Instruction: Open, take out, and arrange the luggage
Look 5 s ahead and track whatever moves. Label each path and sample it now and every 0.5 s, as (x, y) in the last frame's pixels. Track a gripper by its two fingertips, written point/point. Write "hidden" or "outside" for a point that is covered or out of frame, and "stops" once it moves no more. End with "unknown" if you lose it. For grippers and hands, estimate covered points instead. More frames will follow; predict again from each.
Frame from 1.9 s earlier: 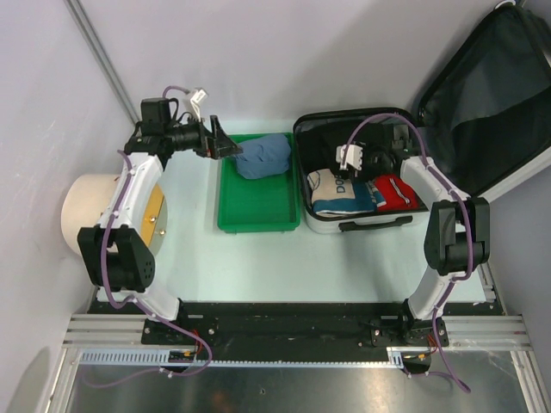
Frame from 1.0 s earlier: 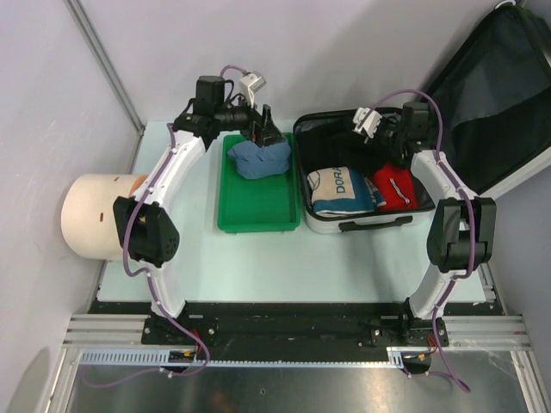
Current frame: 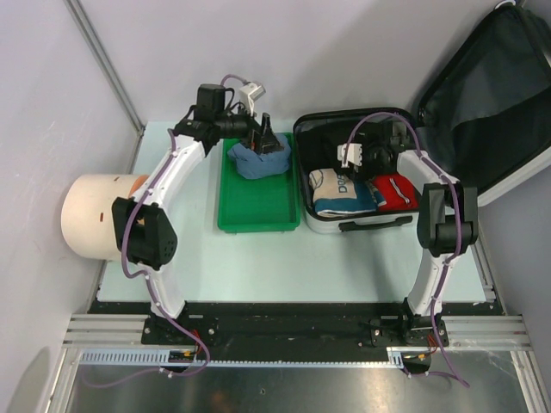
black drawstring shorts: (366, 153) (366, 153) (366, 153) (365, 146) (363, 136) (362, 126) (297, 144) (252, 180) (242, 178) (236, 171) (233, 171)
robot's left gripper: (269, 135)/(284, 146) (267, 138)/(282, 149) (265, 137)/(280, 148) (263, 141)/(278, 150) (257, 139)/(272, 147) (248, 139)/(263, 145) (230, 136)/(245, 141) (197, 135)/(214, 136) (186, 135)/(204, 135) stops
robot's right gripper: (356, 172)/(356, 146) (376, 167)/(375, 140) (371, 177)/(369, 151) (364, 165)/(364, 153) (365, 143)/(367, 140) (376, 120)/(379, 115) (333, 138)/(335, 132) (269, 190)/(270, 185) (255, 161)/(256, 156) (245, 167)/(247, 162) (248, 173)/(250, 168)

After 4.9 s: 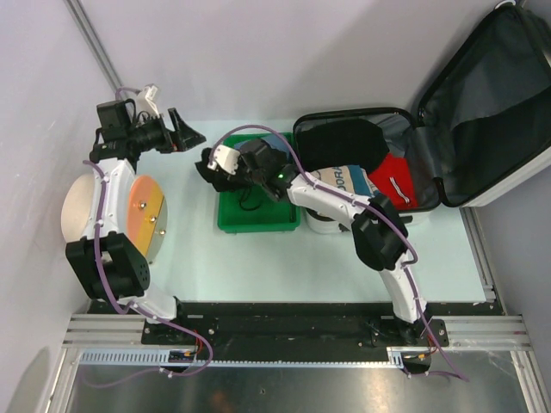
black drawstring shorts: (231, 169) (249, 185) (252, 187) (255, 189) stops
teal and cream lettered towel: (344, 191) (344, 191) (344, 191) (344, 191) (344, 191) (344, 191) (345, 191) (345, 191) (345, 191) (345, 188) (330, 168)
robot's left gripper: (186, 138)/(204, 137) (186, 140)/(204, 138) (188, 145)/(204, 143) (203, 152)/(213, 152) (246, 199)/(253, 200) (237, 171)/(255, 178) (245, 163)/(262, 173) (311, 156)/(326, 169) (323, 171)/(337, 183) (338, 176)/(338, 177) (335, 144)/(335, 144)
robot's right gripper: (243, 169)/(245, 164) (266, 185)/(267, 180) (254, 209)/(259, 185) (256, 168)/(267, 148) (309, 165)/(325, 155) (348, 178)/(365, 170) (348, 199)/(363, 194) (363, 185)/(383, 183) (357, 187)/(374, 186) (361, 185)/(377, 184) (374, 175)/(394, 172)

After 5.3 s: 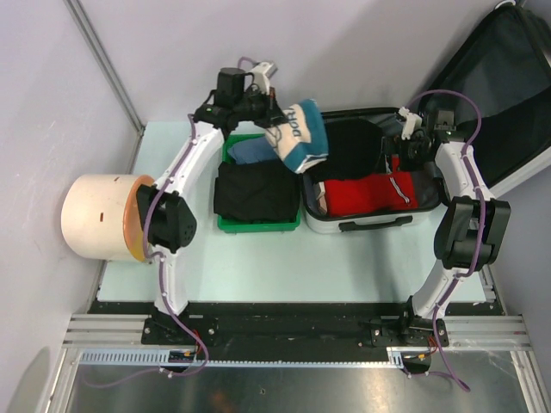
teal and cream lettered towel: (299, 136) (267, 150) (259, 151) stops
folded black shirt: (342, 148) (342, 148) (342, 148) (343, 149) (345, 147) (349, 147) (349, 154) (344, 159) (321, 128) (278, 103) (259, 148)
robot's left gripper: (288, 119)/(288, 119) (246, 141)/(246, 141) (225, 149)/(242, 148) (215, 129)/(238, 130) (223, 126)/(244, 129) (289, 119)/(306, 138) (320, 125)/(328, 150) (328, 158)/(328, 162) (307, 116)/(307, 116) (249, 51)/(249, 51) (250, 170)/(250, 170)
robot's right gripper: (375, 172)/(396, 169) (372, 172)/(394, 168) (350, 170)/(370, 158) (312, 176)/(325, 156) (327, 156)/(327, 155) (346, 142)/(346, 142) (343, 145)/(343, 145) (338, 154)/(338, 154) (335, 130)/(353, 111) (347, 121)/(368, 106) (347, 128)/(368, 113)

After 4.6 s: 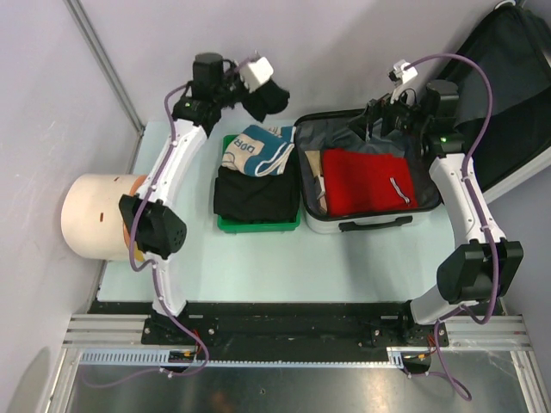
folded black shirt: (264, 98) (258, 157) (256, 166) stops
robot's left gripper: (244, 81)/(244, 81) (248, 179)/(249, 182) (246, 182)/(254, 208) (253, 147)/(268, 173) (324, 164)/(346, 172) (324, 176)/(347, 181) (332, 176)/(343, 180) (341, 175)/(341, 175) stops
robot's right gripper: (347, 123)/(368, 108) (347, 129)/(368, 114) (349, 164)/(367, 153) (376, 178)/(399, 173) (389, 182)/(413, 182) (388, 186)/(412, 186) (388, 186)/(411, 186) (390, 182)/(404, 183) (388, 185)/(410, 187) stops

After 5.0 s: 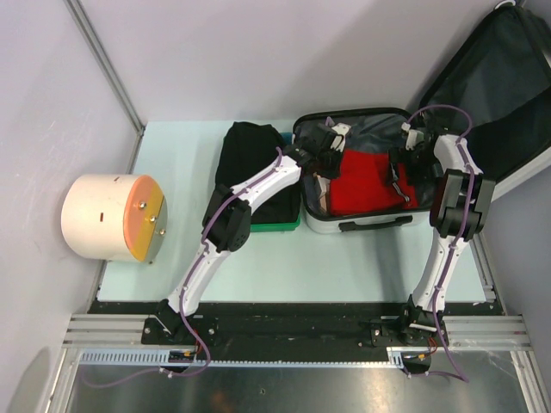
green plastic tray: (258, 182) (258, 182) (258, 182) (258, 182) (258, 182) (258, 182) (258, 182) (258, 182) (258, 182) (237, 179) (171, 169)
black drawstring shorts: (257, 194) (257, 194) (257, 194) (257, 194) (257, 194) (257, 194) (257, 194) (257, 194) (257, 194) (236, 190) (174, 178)
folded black shirt: (256, 166) (256, 166) (256, 166) (256, 166) (256, 166) (256, 166) (256, 166) (256, 166) (256, 166) (233, 163) (162, 153)
folded red garment: (371, 182) (371, 182) (371, 182) (373, 182) (372, 160) (306, 146) (261, 153) (259, 164) (258, 162) (235, 157) (164, 144)
cream cylindrical drawer box with orange front: (114, 218) (114, 218) (114, 218) (114, 218) (114, 218) (114, 218) (114, 218) (114, 218) (114, 218) (109, 219) (96, 224)
robot's left gripper: (340, 173)/(340, 173) (340, 173)/(340, 173) (340, 173)/(340, 173) (347, 172)/(347, 172) (349, 145)/(349, 145) (276, 130)/(276, 130) (223, 155)/(224, 155) (207, 148)/(229, 160) (278, 216)/(281, 230) (277, 224)/(277, 224) (208, 194)/(208, 194)
robot's right gripper: (387, 184)/(409, 184) (390, 181)/(411, 182) (388, 185)/(410, 185) (394, 183)/(394, 183) (397, 159)/(397, 159) (339, 137)/(339, 137) (283, 157)/(283, 157) (285, 152)/(306, 146) (345, 127)/(369, 123) (355, 136)/(379, 134) (358, 136)/(381, 135)

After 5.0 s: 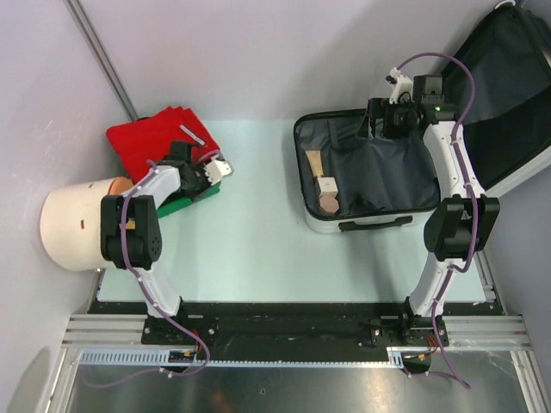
green plastic tray: (170, 169) (170, 165) (193, 156) (193, 157) (191, 160) (186, 161) (171, 163) (156, 165) (151, 165) stops
black drawstring shorts: (172, 177) (171, 175) (191, 165) (189, 166) (185, 169) (180, 170) (166, 171) (151, 173) (146, 173) stops
folded black shirt: (160, 153) (164, 149) (194, 137) (193, 138) (190, 140) (184, 141) (168, 143) (152, 145) (146, 145) stops
folded red garment: (162, 144) (166, 141) (197, 128) (196, 130) (192, 133) (186, 134) (170, 136) (154, 139) (149, 139) stops
robot's left gripper: (203, 193)/(203, 193) (195, 200)/(195, 200) (204, 189)/(204, 189) (201, 186)/(201, 189) (191, 140)/(199, 164) (247, 129)/(252, 142) (219, 139)/(224, 148) (214, 106)/(230, 129) (123, 154)/(163, 162) (91, 240)/(130, 234) (92, 234)/(132, 228)
robot's right gripper: (357, 136)/(380, 135) (357, 136)/(379, 136) (356, 136)/(379, 136) (355, 137)/(377, 137) (353, 139)/(375, 139) (354, 142)/(375, 142) (364, 143)/(386, 145) (344, 140)/(366, 138) (306, 148)/(326, 140) (290, 148)/(310, 138) (283, 156)/(302, 144)

